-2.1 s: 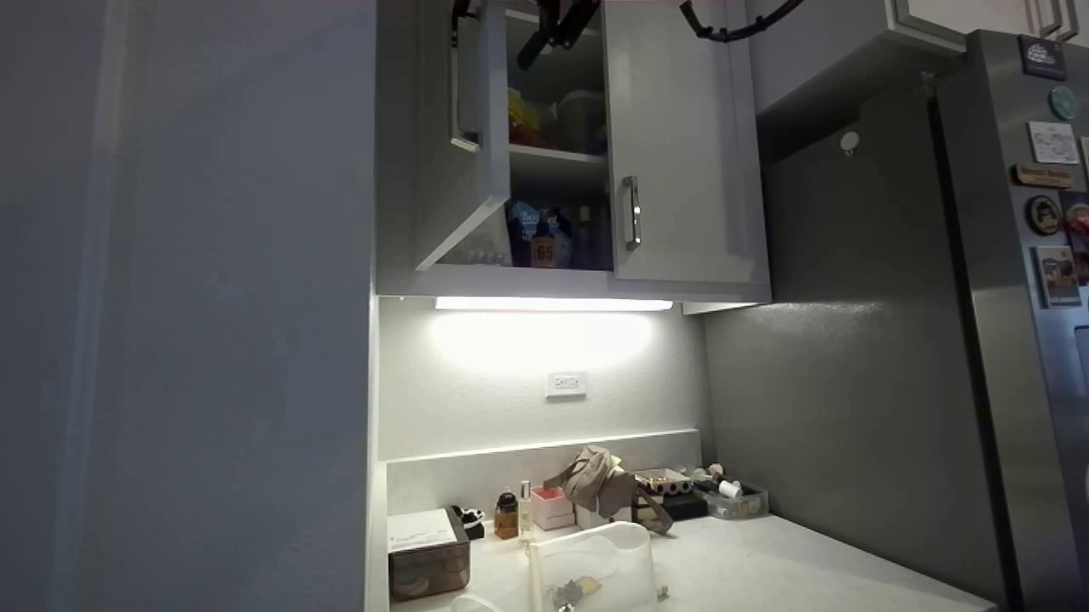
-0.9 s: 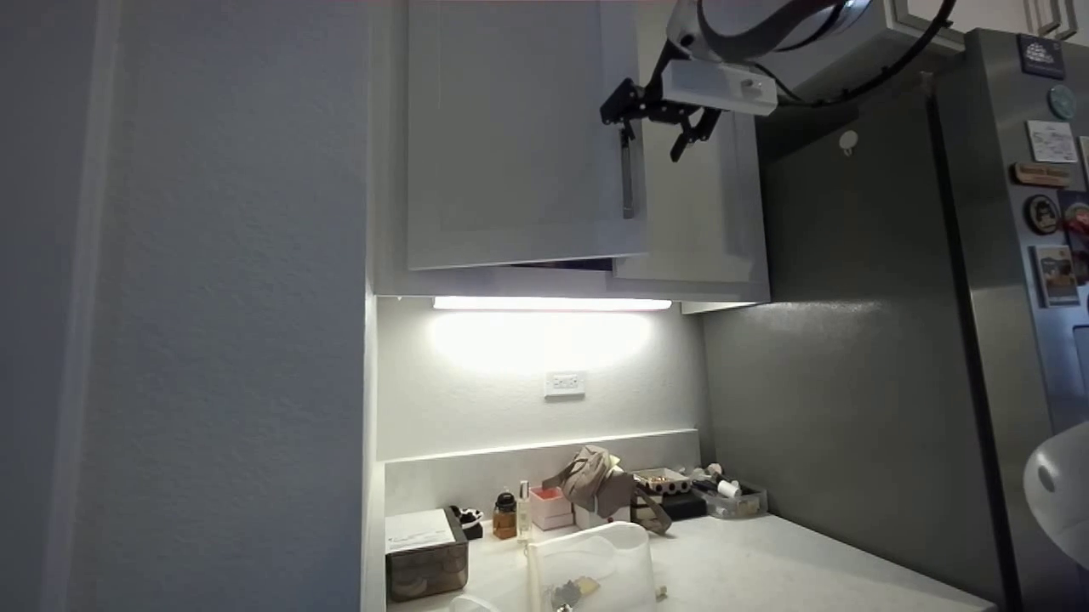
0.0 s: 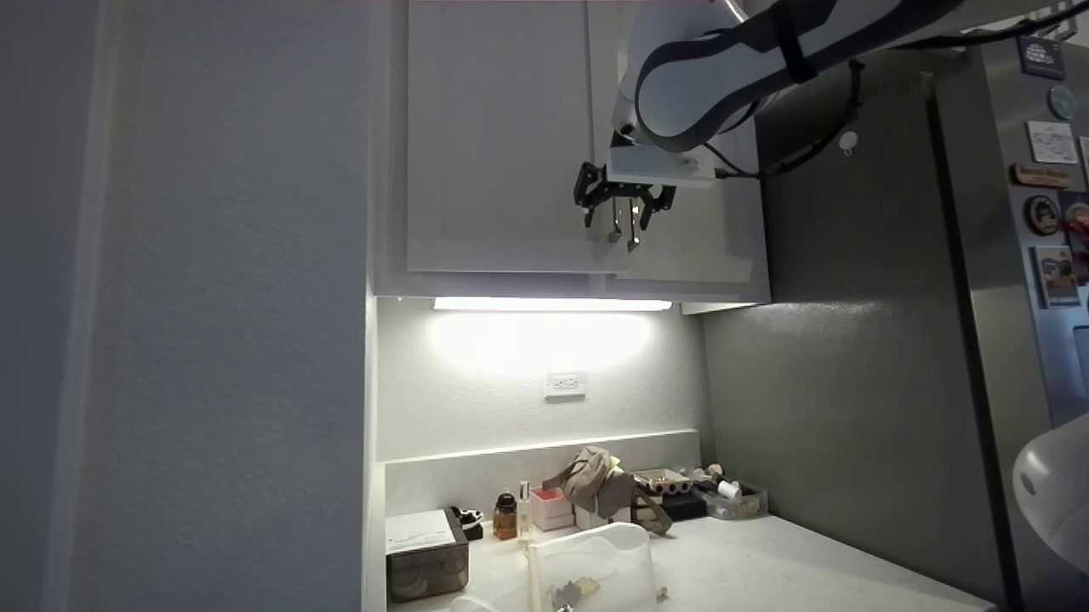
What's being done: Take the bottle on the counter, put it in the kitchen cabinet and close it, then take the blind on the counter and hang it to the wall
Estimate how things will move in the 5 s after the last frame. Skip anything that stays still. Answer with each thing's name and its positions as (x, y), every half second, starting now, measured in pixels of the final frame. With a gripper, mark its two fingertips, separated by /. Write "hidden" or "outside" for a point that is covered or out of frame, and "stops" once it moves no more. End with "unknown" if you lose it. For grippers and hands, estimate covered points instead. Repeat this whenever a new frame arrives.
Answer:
gripper: (640, 225)/(589, 223) (632, 272)/(580, 273) (615, 322)/(560, 326) (601, 343)/(543, 347) (613, 377)/(546, 379) (632, 411)/(562, 412) (636, 450)/(567, 448) (620, 445)/(553, 442) (604, 451)/(542, 448) (563, 494)/(506, 492) (553, 519)/(499, 524)

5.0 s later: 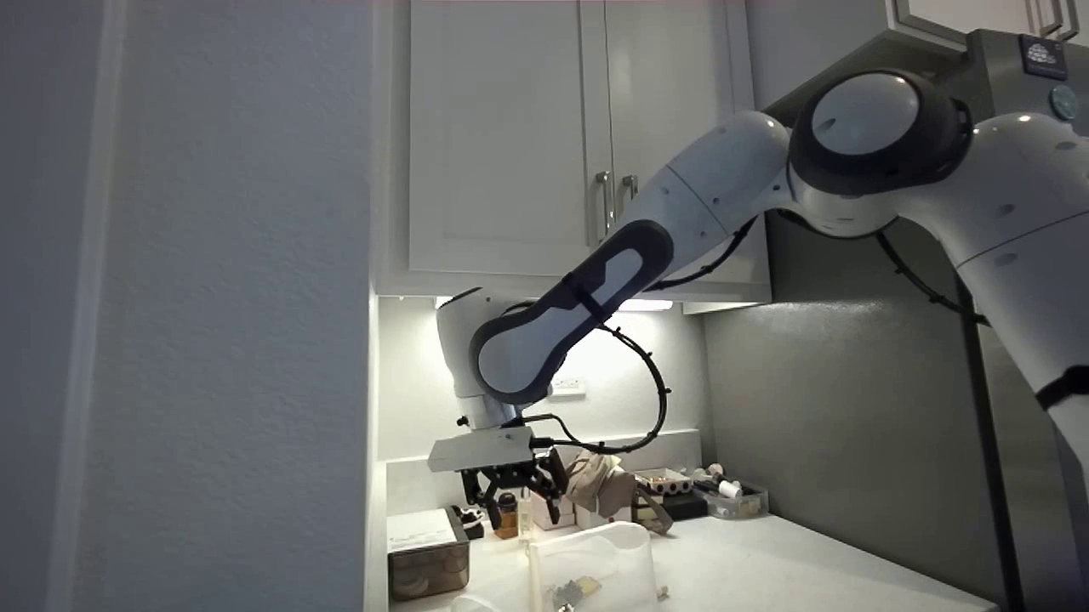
white mesh blind with wooden rods: (585, 578) (585, 578) (585, 578) (585, 578) (586, 578) (586, 579) (587, 578) (586, 579) (584, 577) (579, 565) (573, 549)
gripper: (553, 519)/(499, 524) (557, 543)/(504, 553) (561, 561)/(510, 573) (562, 566)/(513, 578) (562, 575)/(514, 587) (562, 580)/(515, 592) (553, 589)/(533, 593) (548, 585)/(540, 587) (544, 558)/(536, 560) (546, 520)/(537, 520) (549, 484)/(541, 483)

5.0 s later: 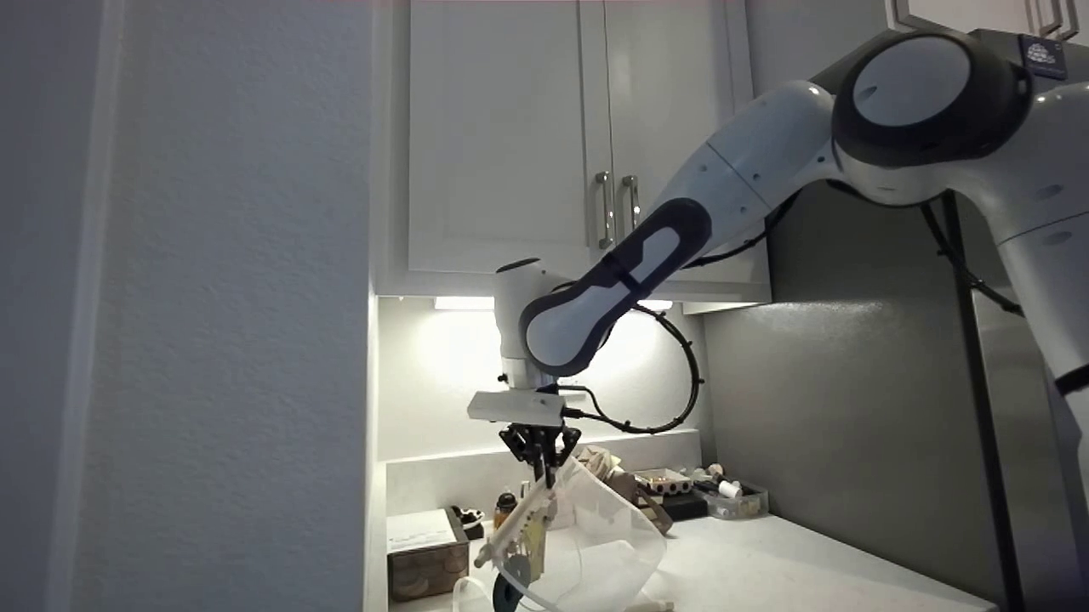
white mesh blind with wooden rods: (573, 549) (580, 535) (594, 535) (608, 537) (619, 541) (639, 552) (652, 564) (650, 575) (676, 580) stops
gripper: (549, 484)/(541, 483) (575, 437)/(567, 435) (628, 411)/(620, 407) (675, 404)/(668, 399) (697, 400)/(690, 394) (730, 424)/(723, 418) (764, 459)/(755, 454) (783, 491)/(763, 481) (794, 489)/(742, 469) (777, 497)/(719, 481) (792, 516)/(732, 510)

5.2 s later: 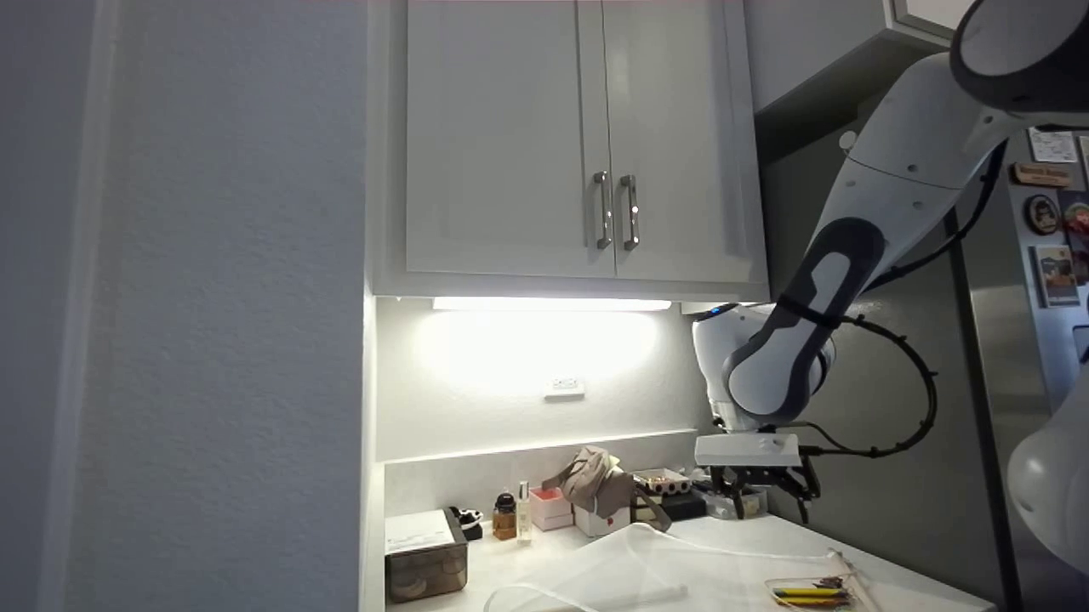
gripper: (801, 518)/(743, 515) (810, 552)/(752, 550) (791, 572)/(734, 570) (793, 577)/(737, 574) (790, 577)/(733, 574) (778, 579)/(723, 574) (775, 578)/(736, 574) (790, 573)/(734, 568) (789, 573)/(733, 568) (796, 568)/(738, 563) (803, 573)/(745, 569)

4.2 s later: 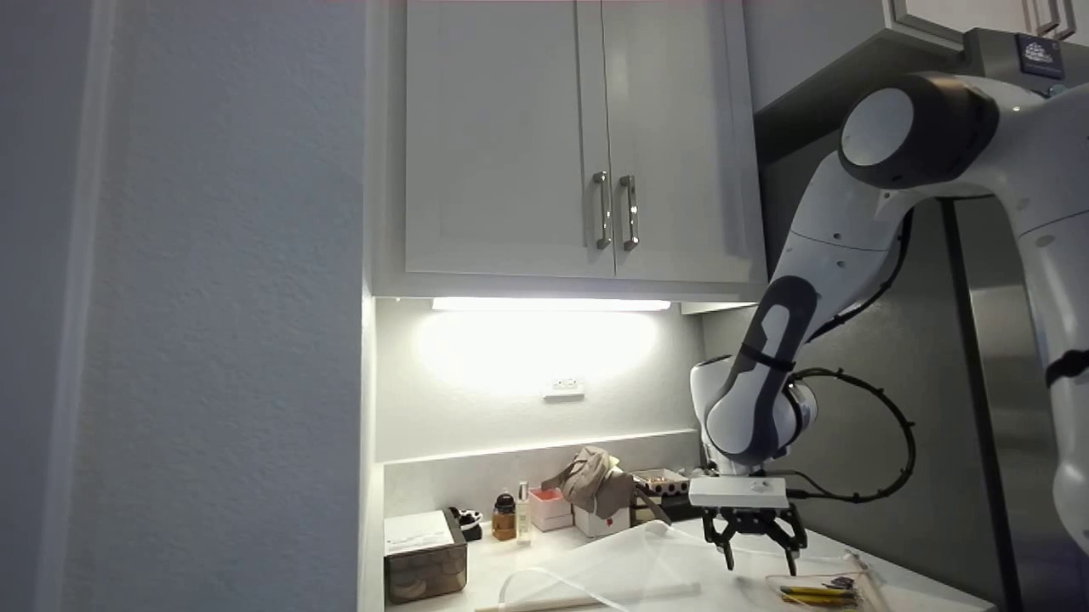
gripper: (791, 570)/(734, 565) (800, 570)/(742, 566) (804, 575)/(746, 570) (801, 582)/(760, 579) (798, 581)/(761, 579) (785, 581)/(783, 580) (783, 573)/(782, 573) (748, 517)/(747, 517) (722, 472)/(722, 472) (717, 435)/(717, 435) (712, 411)/(711, 411)

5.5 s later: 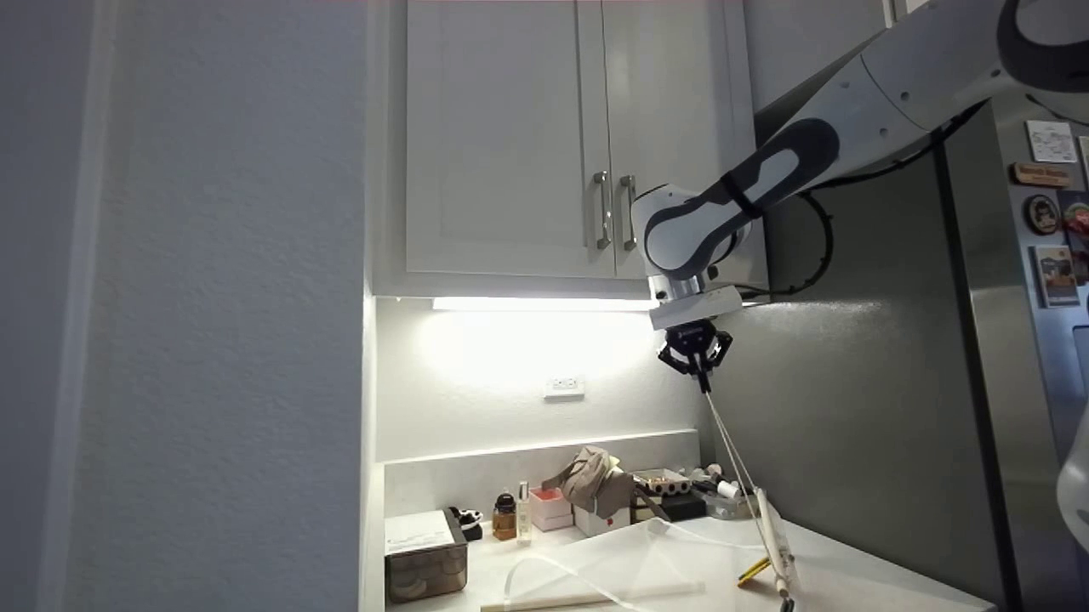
white mesh blind with wooden rods: (667, 571) (666, 568) (665, 566) (666, 566) (667, 566) (666, 558) (667, 548) (680, 542) (692, 535) (700, 507) (708, 479)
gripper: (706, 391)/(705, 391) (703, 379)/(702, 379) (702, 372)/(701, 372) (702, 375)/(702, 375) (702, 375)/(702, 375) (707, 369)/(706, 369) (711, 345)/(710, 345) (711, 327)/(711, 327) (722, 309)/(722, 309) (728, 283)/(727, 283) (733, 256)/(732, 256)

